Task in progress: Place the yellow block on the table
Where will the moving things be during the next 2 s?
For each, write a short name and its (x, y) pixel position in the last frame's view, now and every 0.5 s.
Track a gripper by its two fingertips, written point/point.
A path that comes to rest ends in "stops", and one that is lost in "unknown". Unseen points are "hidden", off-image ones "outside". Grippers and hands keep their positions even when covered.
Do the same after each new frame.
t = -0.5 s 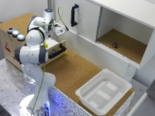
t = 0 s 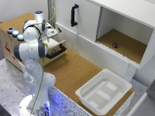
yellow block: (46, 45) (46, 45) (46, 45) (46, 44) (49, 41)
gripper: (48, 39)/(41, 42) (49, 41)/(42, 44) (49, 41)/(42, 45) (47, 42)/(44, 44) (50, 39)/(48, 41)

